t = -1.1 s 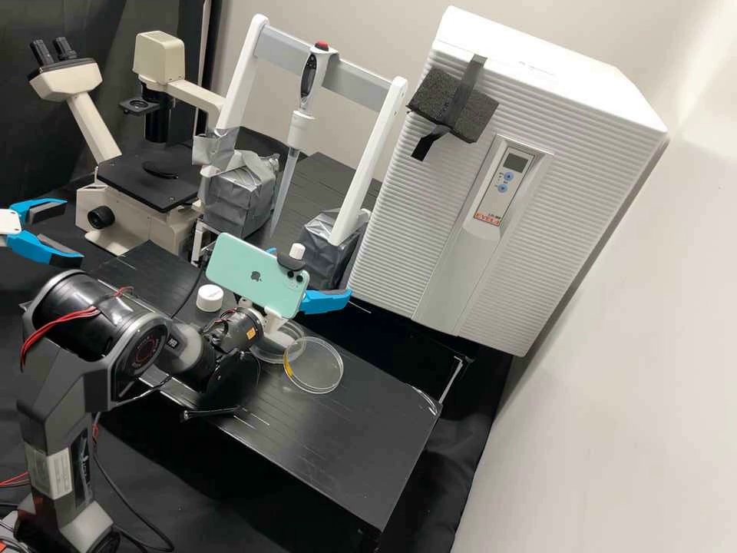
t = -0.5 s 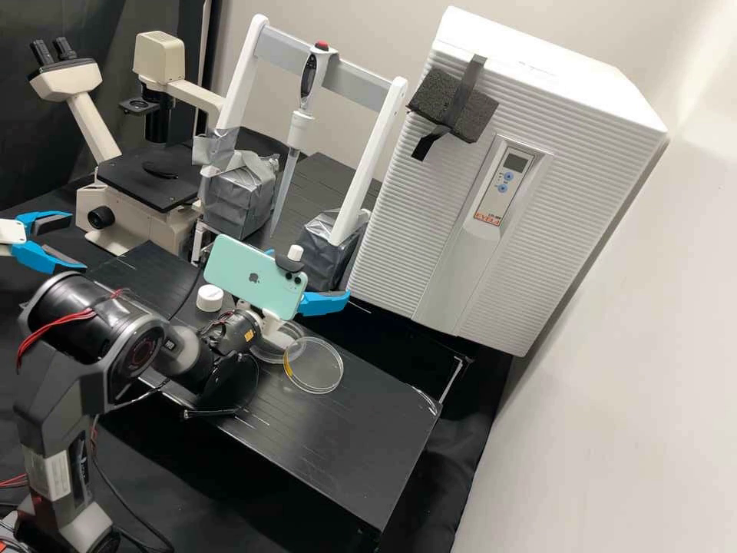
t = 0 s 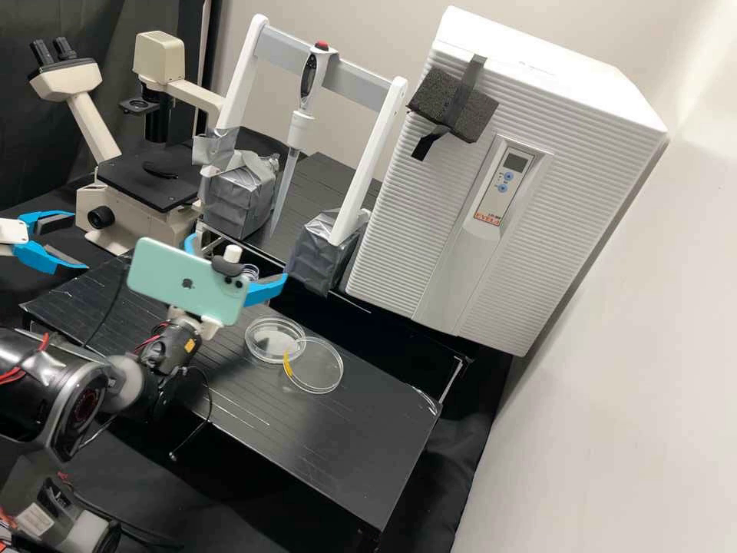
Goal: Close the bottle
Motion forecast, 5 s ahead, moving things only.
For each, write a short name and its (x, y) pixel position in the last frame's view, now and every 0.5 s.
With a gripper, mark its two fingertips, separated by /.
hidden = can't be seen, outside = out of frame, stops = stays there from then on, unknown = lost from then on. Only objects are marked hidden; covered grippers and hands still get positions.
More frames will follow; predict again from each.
white bottle cap: hidden hidden hidden (210, 297) (210, 297) (210, 297) (210, 297) (208, 296) (209, 295) (211, 284) (222, 265)
robot's left gripper: (79, 268)/(68, 218) (82, 269)/(72, 217) (82, 270)/(74, 218) (86, 272)/(80, 219) (86, 270)/(79, 218) (85, 270)/(76, 219) (87, 268)/(77, 218) (91, 266)/(84, 214) (92, 266)/(84, 213) (91, 265)/(83, 213) (80, 242)/(58, 190)
robot's right gripper: (288, 281)/(189, 237) (244, 290)/(138, 256) (248, 302)/(142, 269) (219, 296)/(181, 284) (220, 297)/(182, 285) (222, 292)/(184, 280) (222, 293)/(184, 281) (223, 297)/(185, 285) (225, 297)/(187, 285) (229, 286)/(191, 275) (239, 265)/(201, 255)

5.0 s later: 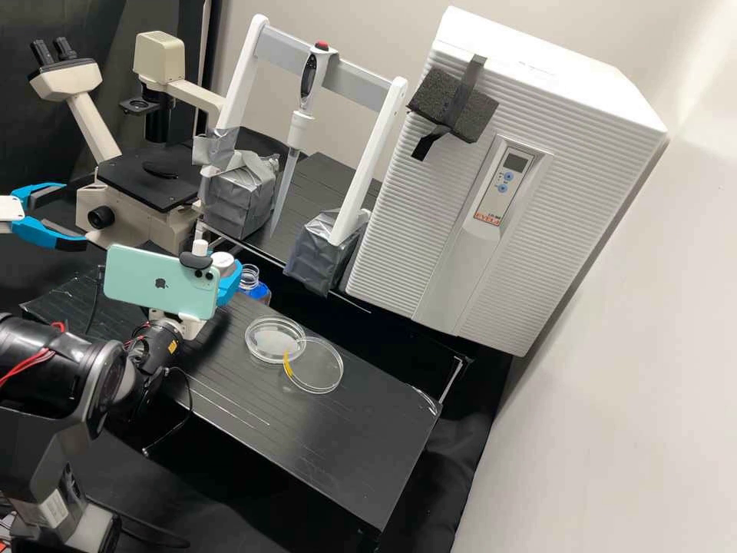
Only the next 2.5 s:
white bottle cap: (222, 264) (232, 264) (242, 264) (251, 264) stops
robot's right gripper: (239, 264)/(202, 254) (255, 258)/(219, 247) (269, 260)/(235, 248) (267, 264)/(233, 251) stops

